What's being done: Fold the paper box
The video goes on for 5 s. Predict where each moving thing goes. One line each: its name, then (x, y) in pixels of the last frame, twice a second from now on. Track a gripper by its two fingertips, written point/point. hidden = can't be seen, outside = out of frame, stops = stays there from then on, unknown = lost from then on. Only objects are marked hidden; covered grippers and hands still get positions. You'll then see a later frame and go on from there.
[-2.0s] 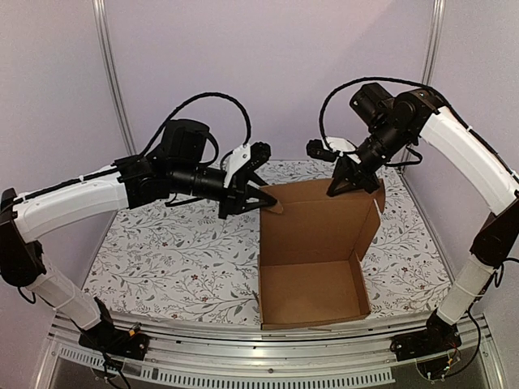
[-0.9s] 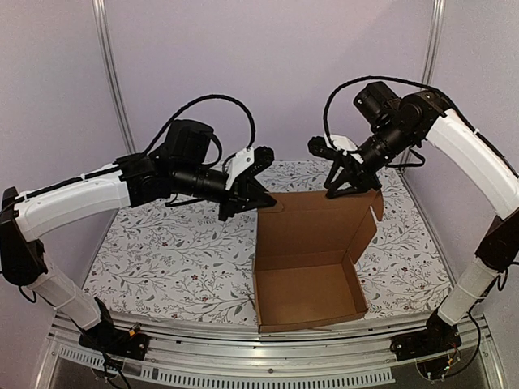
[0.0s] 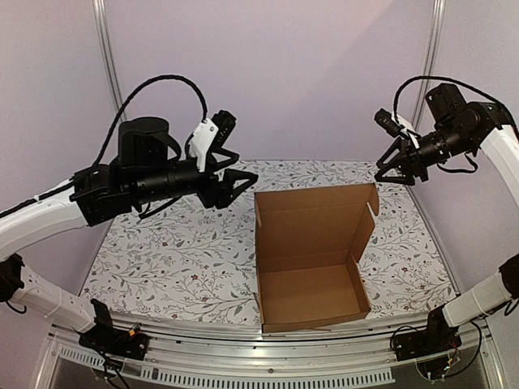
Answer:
brown cardboard box: (312, 254) (312, 254) (312, 254) (312, 254) (312, 251) (315, 234) (316, 230) stops
robot's left gripper: (239, 159)/(258, 179) (221, 215)/(241, 230) (242, 225)/(265, 240) (248, 224)/(272, 236) (252, 197)/(275, 208) (269, 172)/(290, 184) (235, 164)/(260, 179) (260, 196)/(275, 207) (274, 191)/(281, 196) (276, 199)/(279, 201) (278, 206)/(279, 207)
robot's right gripper: (376, 178)/(378, 166) (389, 199)/(395, 186) (389, 204)/(397, 193) (385, 219)/(391, 207) (373, 212)/(378, 204) (363, 185)/(367, 179) (395, 189)/(398, 175) (401, 212)/(401, 194) (384, 219)/(381, 201) (377, 225)/(373, 210) (371, 227)/(371, 211)

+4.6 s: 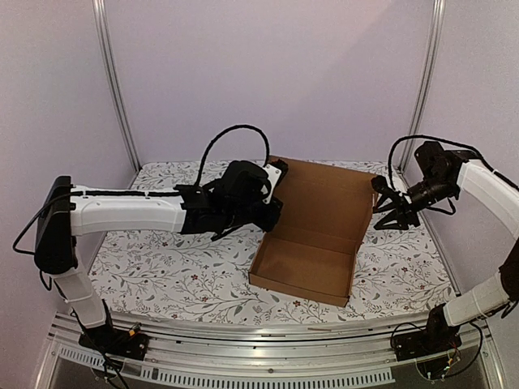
brown cardboard box: (313, 231) (313, 231) (312, 230) (312, 230) (313, 230) (317, 229) (317, 229) (321, 235) (322, 237) (323, 242) (322, 255)
robot's left gripper: (276, 203)/(278, 204) (276, 212)/(277, 212) (281, 224)/(282, 224) (245, 212)/(265, 221) (250, 201)/(264, 210) (274, 197)/(275, 198) (273, 198)/(273, 198) (275, 207)/(275, 208) (281, 204)/(281, 204) (282, 214)/(282, 214) (277, 232)/(278, 232)
robot's right gripper: (376, 227)/(373, 212) (371, 226)/(371, 211) (371, 232)/(371, 216) (389, 228)/(388, 208) (386, 216)/(384, 197) (376, 211)/(374, 195) (375, 219)/(373, 202) (379, 229)/(377, 210) (381, 235)/(379, 216) (382, 237)/(380, 217) (391, 258)/(386, 235)

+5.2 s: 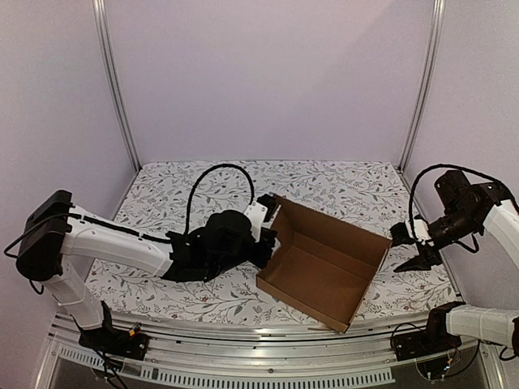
brown cardboard box: (321, 261) (331, 252) (338, 244) (339, 240) (338, 239) (338, 239) (327, 227) (311, 209) stops
robot's left gripper: (275, 236)/(276, 236) (263, 263)/(272, 270) (261, 269)/(272, 277) (260, 280)/(272, 288) (257, 225)/(275, 236) (291, 204)/(303, 214) (291, 199)/(291, 200) (269, 181)/(270, 182) (272, 186)/(273, 186) stops
robot's right gripper: (395, 270)/(389, 246) (399, 279)/(393, 253) (409, 225)/(405, 195) (393, 214)/(388, 189) (397, 225)/(392, 199) (409, 203)/(408, 174) (400, 203)/(403, 181) (401, 196)/(406, 176) (381, 205)/(382, 185) (368, 204)/(367, 186) (364, 210)/(366, 194)

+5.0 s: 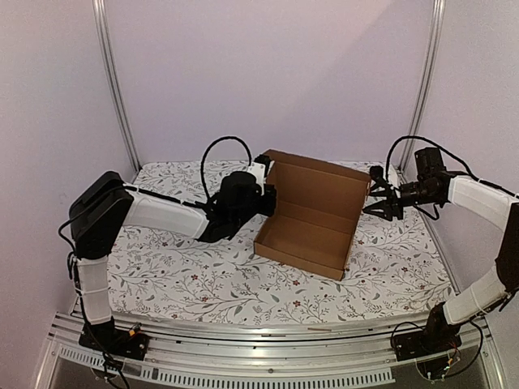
brown cardboard box: (312, 213) (313, 214) (315, 227) (311, 239) (314, 243) (315, 244) (314, 249) (313, 251) (314, 255) stops
robot's left gripper: (272, 188)/(273, 188) (277, 187)/(278, 187) (276, 202)/(277, 202) (272, 214)/(273, 214) (274, 217)/(274, 218) (273, 218)/(274, 218) (267, 226)/(276, 231) (248, 242)/(265, 256) (234, 230)/(255, 242) (271, 241)/(288, 253) (274, 242)/(291, 252)
robot's right gripper: (364, 210)/(366, 194) (364, 205)/(367, 189) (368, 223)/(368, 205) (390, 251)/(386, 225) (373, 202)/(371, 175) (334, 219)/(335, 202) (335, 226)/(335, 223) (335, 258)/(335, 251) (331, 294)/(330, 286) (335, 285)/(334, 271) (357, 247)/(365, 236)

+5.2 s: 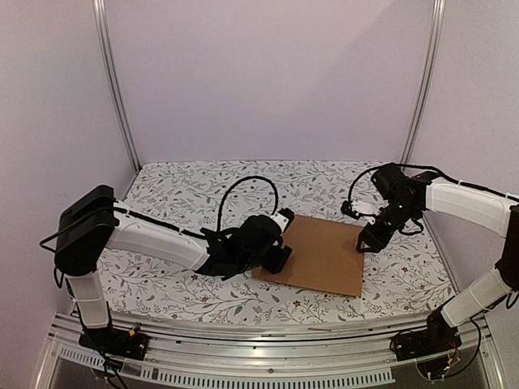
brown cardboard box: (314, 255) (314, 255) (314, 255) (314, 255) (314, 255) (314, 255) (314, 256) (313, 252) (313, 242) (313, 235) (311, 235)
robot's left gripper: (272, 239)/(290, 250) (266, 235)/(283, 242) (261, 224)/(279, 232) (240, 243)/(258, 253) (245, 276)/(264, 286) (233, 280)/(251, 289) (256, 287)/(274, 301) (251, 283)/(268, 299) (250, 279)/(266, 297) (293, 265)/(305, 283) (304, 238)/(318, 256)
robot's right gripper: (359, 250)/(367, 239) (359, 255)/(366, 246) (360, 246)/(369, 235) (348, 220)/(355, 206) (337, 236)/(341, 229) (339, 237)/(344, 230) (334, 225)/(339, 219) (334, 228)/(335, 227) (339, 219)/(341, 219) (339, 218)/(341, 219) (335, 220)/(337, 221)

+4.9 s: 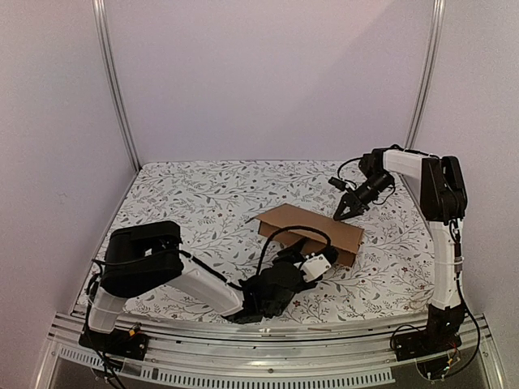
brown cardboard box: (311, 235) (315, 234) (317, 232) (315, 224) (314, 222) (314, 220) (315, 218) (315, 218) (315, 218) (313, 220) (313, 223)
robot's left gripper: (303, 238)/(318, 256) (313, 241)/(328, 260) (317, 239)/(333, 259) (316, 225)/(332, 245) (314, 215)/(329, 236) (310, 219)/(325, 241) (296, 202)/(317, 230) (229, 122)/(255, 132) (253, 178)/(273, 192) (244, 172)/(262, 185) (249, 163)/(262, 175)
robot's right gripper: (336, 220)/(338, 221) (326, 231)/(328, 232) (324, 228)/(327, 228) (321, 224)/(325, 224) (320, 237)/(324, 238) (332, 224)/(336, 225) (348, 200)/(354, 202) (388, 198)/(394, 196) (382, 222)/(383, 213) (362, 239)/(359, 227) (363, 250)/(359, 239)

